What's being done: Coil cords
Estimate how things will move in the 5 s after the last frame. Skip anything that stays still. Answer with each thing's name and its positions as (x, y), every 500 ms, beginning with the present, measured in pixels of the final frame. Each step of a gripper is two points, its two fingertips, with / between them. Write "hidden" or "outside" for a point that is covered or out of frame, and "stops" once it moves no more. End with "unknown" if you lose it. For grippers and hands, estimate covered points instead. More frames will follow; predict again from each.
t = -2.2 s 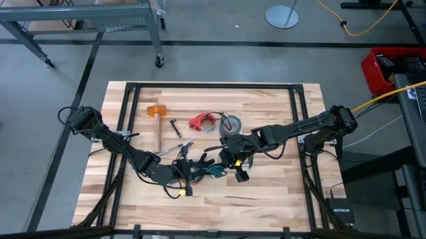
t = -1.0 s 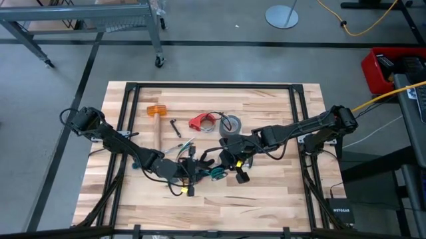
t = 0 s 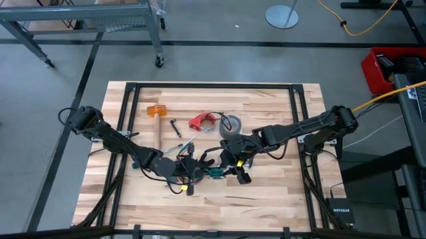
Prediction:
coiled green cord with round black plug: (215, 172) (208, 160) (207, 140) stops
robot's left gripper: (213, 169)/(213, 169) (206, 159)/(206, 159) (203, 138)/(203, 138) (207, 138)/(207, 138) (207, 144)/(207, 144) (203, 147)/(203, 147) (204, 147)/(204, 147) (204, 147)/(204, 147) (201, 149)/(201, 149) stops
robot's right gripper: (221, 176)/(219, 170) (233, 172)/(230, 166) (246, 164)/(243, 158) (263, 150)/(260, 143) (277, 144)/(274, 136) (287, 146)/(284, 138) (282, 155)/(280, 147) (271, 150)/(270, 143) (261, 132)/(263, 127) (257, 131)/(258, 126) (256, 131)/(258, 126)

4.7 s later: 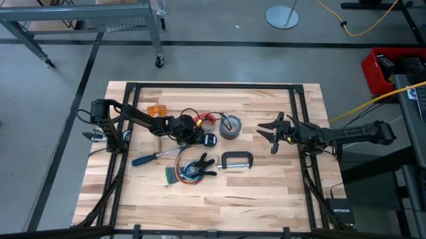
robot's left gripper: (199, 145)/(202, 145) (198, 149)/(201, 149) (198, 147)/(199, 147) (196, 147)/(196, 147) (187, 134)/(187, 134) (188, 138)/(188, 138) (181, 144)/(184, 145) (172, 149)/(175, 150) (175, 140)/(177, 141) (168, 129)/(168, 131) (161, 130)/(159, 135)

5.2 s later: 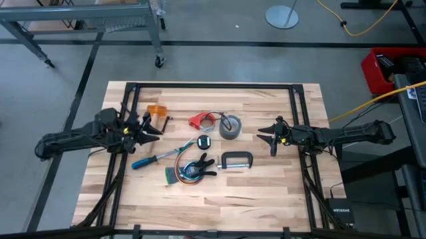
robot's left gripper: (162, 134)/(160, 139) (163, 139)/(161, 144) (166, 134)/(165, 139) (168, 132)/(168, 136) (168, 130)/(168, 134) (168, 130)/(168, 134) (168, 130)/(168, 134) (167, 129)/(167, 133) stops
robot's right gripper: (257, 135)/(258, 130) (257, 135)/(258, 130) (257, 135)/(258, 130) (259, 129)/(261, 125) (259, 132)/(261, 127) (259, 132)/(261, 127) (260, 131)/(262, 126) (261, 129)/(263, 124) (263, 127)/(265, 122) stops

